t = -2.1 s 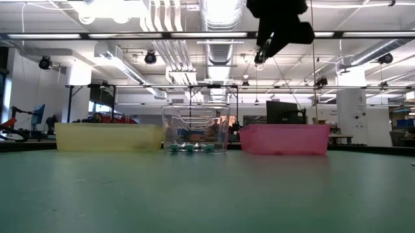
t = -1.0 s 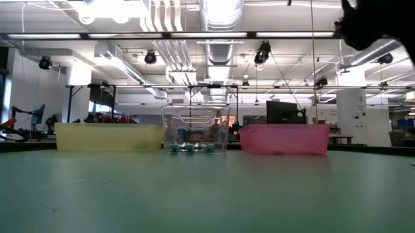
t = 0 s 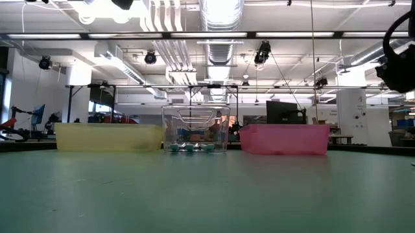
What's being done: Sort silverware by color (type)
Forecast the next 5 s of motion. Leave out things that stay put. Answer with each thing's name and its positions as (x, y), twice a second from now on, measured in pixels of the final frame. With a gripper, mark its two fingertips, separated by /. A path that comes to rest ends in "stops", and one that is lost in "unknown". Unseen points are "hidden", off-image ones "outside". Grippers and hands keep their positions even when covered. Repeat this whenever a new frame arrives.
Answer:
metal spoon with teal handle: (413, 164) (413, 165) (411, 166) (406, 162) (385, 137) (361, 132) (336, 126) (342, 126) (350, 122) (348, 114) (344, 109)
robot's left gripper: outside outside outside outside (189, 6)/(188, 3) (227, 33)/(220, 22) (260, 87)/(257, 85) (273, 97)/(273, 100) (280, 106)/(280, 112) (277, 116)/(276, 117) (277, 115)/(276, 119)
robot's right gripper: outside outside outside outside (405, 143)/(405, 143) (313, 128)/(313, 128) (295, 116)/(295, 116) (300, 118)/(300, 118) (307, 119)/(307, 119) (303, 117)/(303, 118) (298, 114)/(298, 115)

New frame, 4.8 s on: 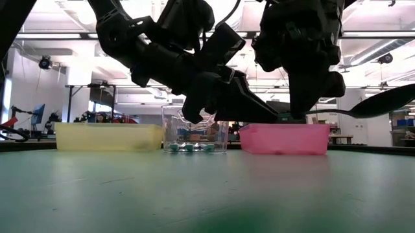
metal spoon with teal handle: (346, 111) (340, 105) (325, 102) (277, 116) (223, 82) (195, 31) (190, 12) (189, 8) (200, 14) (219, 27) (230, 36)
robot's left gripper: (277, 116)/(276, 118) (276, 118)/(275, 119) (272, 119)/(272, 119) (239, 131)/(239, 131) (185, 93)/(185, 93) (160, 41)/(160, 41) (173, 21)/(173, 21) (183, 14)/(183, 14) (185, 10)/(183, 10) (198, 4)/(196, 1) (234, 17)/(236, 19)
robot's right gripper: (298, 116)/(298, 116) (297, 113)/(297, 113) (292, 111)/(294, 114) (269, 93)/(278, 104) (269, 34)/(269, 42) outside outside outside outside outside (251, 8)/(251, 9)

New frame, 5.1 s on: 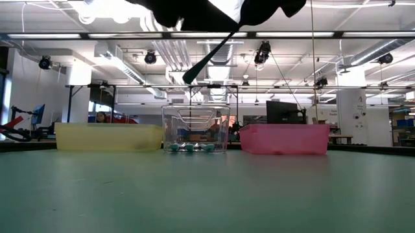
metal spoon with teal handle: (230, 37) (229, 38) (222, 43) (183, 58) (144, 73) (120, 85) (119, 92) (118, 103) (118, 114) (119, 122) (119, 130)
robot's left gripper: (235, 24)/(237, 26) (236, 32)/(236, 32) (228, 36)/(228, 36) (180, 52)/(180, 52) (127, 75)/(127, 75) (118, 88)/(118, 88) (121, 93)/(121, 93) (122, 102)/(122, 102) (120, 118)/(120, 118) (124, 128)/(124, 128) (127, 129)/(127, 129)
robot's right gripper: (251, 8)/(251, 8) (251, 7)/(251, 7) outside/(241, 3) outside/(240, 2) outside/(240, 6) (235, 12)/(237, 17) (228, 35)/(230, 36) (226, 48)/(228, 49) stops

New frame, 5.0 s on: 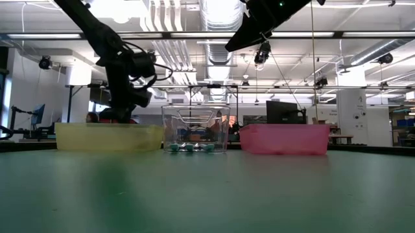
metal spoon with teal handle: (119, 130) (119, 132) (119, 135) (123, 146) stops
robot's left gripper: (127, 129)/(127, 129) (127, 131)/(127, 131) (127, 130)/(127, 131) (133, 119)/(132, 122) (144, 94)/(145, 96) (158, 65)/(159, 66) (151, 51)/(151, 51) (148, 42)/(149, 42) stops
robot's right gripper: (226, 49)/(228, 50) (226, 49)/(228, 51) (227, 50)/(228, 52) (228, 50)/(229, 53) (230, 53)/(233, 58) (246, 67)/(253, 78) (330, 104)/(345, 117) outside outside outside outside

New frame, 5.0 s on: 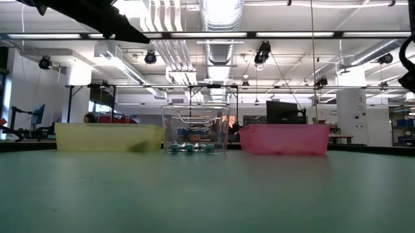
fork with thick teal handle: hidden hidden hidden hidden (372, 95) (271, 81) (192, 72) (183, 71) (191, 90) (201, 116) (205, 125)
robot's right gripper: outside outside outside outside (412, 118)/(413, 118) (249, 66)/(250, 66) (180, 60)/(181, 60) (173, 54)/(173, 55) (188, 74)/(188, 74) (196, 105)/(197, 105) (198, 115)/(199, 115)

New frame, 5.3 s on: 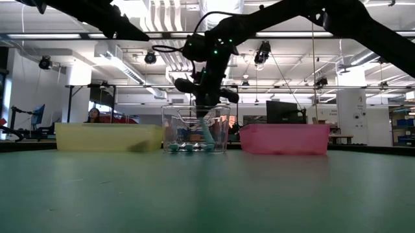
fork with thick teal handle: (206, 128) (208, 130) (211, 131) (213, 140) (215, 147) stops
robot's left gripper: (148, 38)/(149, 39) (148, 38)/(149, 39) (148, 38)/(149, 39) (148, 39)/(148, 40) (148, 39)/(148, 40) (148, 39)/(148, 40) (148, 38)/(149, 39) (150, 17)/(147, 15) outside outside outside
robot's right gripper: (200, 116)/(201, 117) (204, 119)/(204, 119) (206, 121)/(207, 121) (209, 125)/(210, 125) (208, 125)/(210, 126) (207, 123)/(209, 123) (191, 94)/(193, 94) (172, 67)/(174, 68) (185, 67)/(187, 68) (222, 57)/(222, 58) (263, 52)/(263, 53)

